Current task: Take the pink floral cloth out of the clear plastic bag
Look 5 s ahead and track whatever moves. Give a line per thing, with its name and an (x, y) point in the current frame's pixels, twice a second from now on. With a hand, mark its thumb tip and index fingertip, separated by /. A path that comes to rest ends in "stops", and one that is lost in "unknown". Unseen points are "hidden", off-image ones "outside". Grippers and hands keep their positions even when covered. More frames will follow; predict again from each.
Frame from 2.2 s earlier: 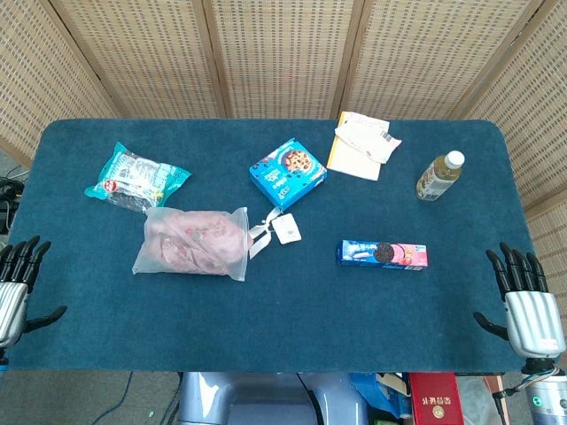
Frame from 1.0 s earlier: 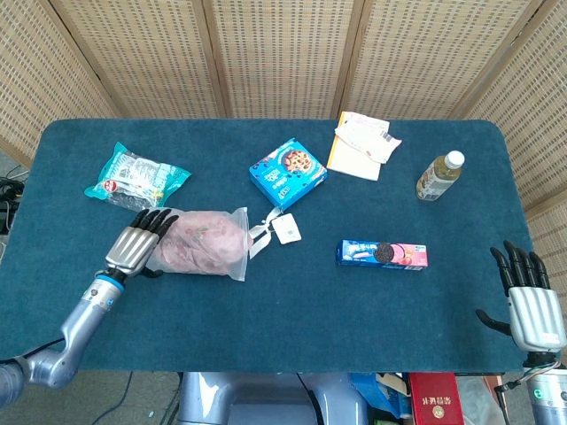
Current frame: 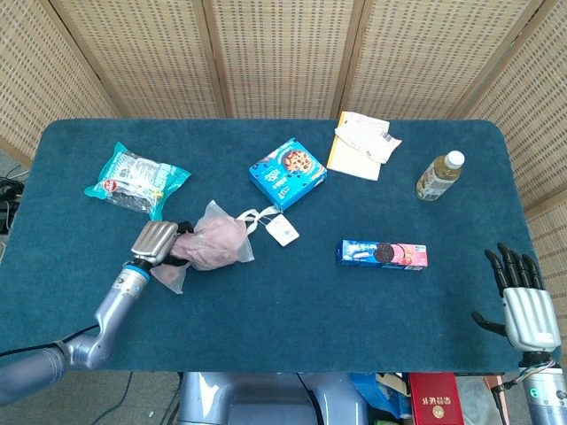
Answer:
clear plastic bag: (203, 245) (232, 231) (262, 230) (284, 237) (299, 239) (308, 241) (310, 243) (310, 245) (309, 248) (291, 250) (271, 255)
pink floral cloth: (205, 244) (233, 230) (262, 231) (284, 237) (299, 240) (307, 242) (309, 243) (309, 246) (307, 250) (290, 250) (273, 252)
left robot hand: (187, 262)/(193, 230) (206, 253)/(216, 215) (231, 254)/(244, 215) (251, 261)/(266, 220) (267, 263)/(282, 222) (273, 264)/(291, 223) (276, 264)/(294, 224) (276, 264)/(296, 227) (278, 268)/(298, 228) (262, 269)/(284, 220) (240, 270)/(258, 218)
right robot hand: (472, 313)/(485, 251) (448, 299)/(457, 235) (421, 272)/(425, 212) (395, 258)/(395, 202) (367, 257)/(363, 204) (352, 262)/(343, 207) (350, 261)/(335, 208) (346, 259)/(332, 212) (338, 260)/(329, 217) (322, 268)/(318, 223) (306, 274)/(308, 231)

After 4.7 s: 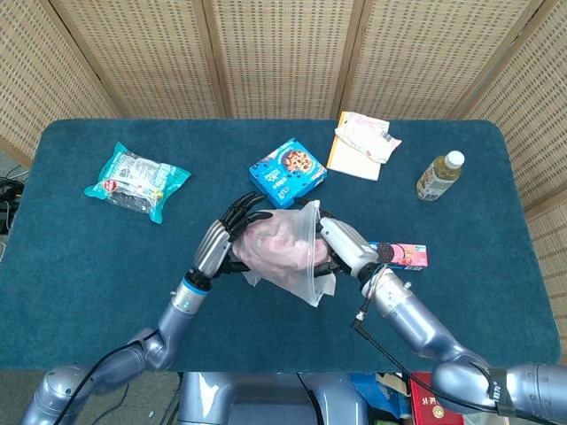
clear plastic bag: (280, 251) (265, 257) (278, 266) (283, 270) (284, 271) (284, 272) (284, 271) (284, 270) (275, 260) (227, 238) (135, 223)
pink floral cloth: (280, 249) (269, 254) (282, 266) (288, 270) (288, 271) (288, 271) (289, 270) (289, 269) (292, 259) (306, 239) (320, 239)
left robot hand: (251, 268)/(273, 214) (233, 272)/(249, 220) (216, 266)/(228, 220) (210, 253)/(229, 216) (227, 251)/(247, 223) (243, 251)/(263, 229) (246, 253)/(263, 234) (245, 251)/(260, 234) (230, 242)/(242, 224) (173, 223)/(181, 203) (76, 209)/(80, 189)
right robot hand: (313, 272)/(313, 227) (302, 275)/(305, 233) (311, 277)/(312, 240) (316, 280)/(317, 243) (318, 282)/(319, 245) (320, 282)/(320, 245) (320, 281)/(320, 245) (321, 280)/(321, 244) (329, 270)/(328, 237) (350, 249)/(352, 219) (369, 237)/(374, 210)

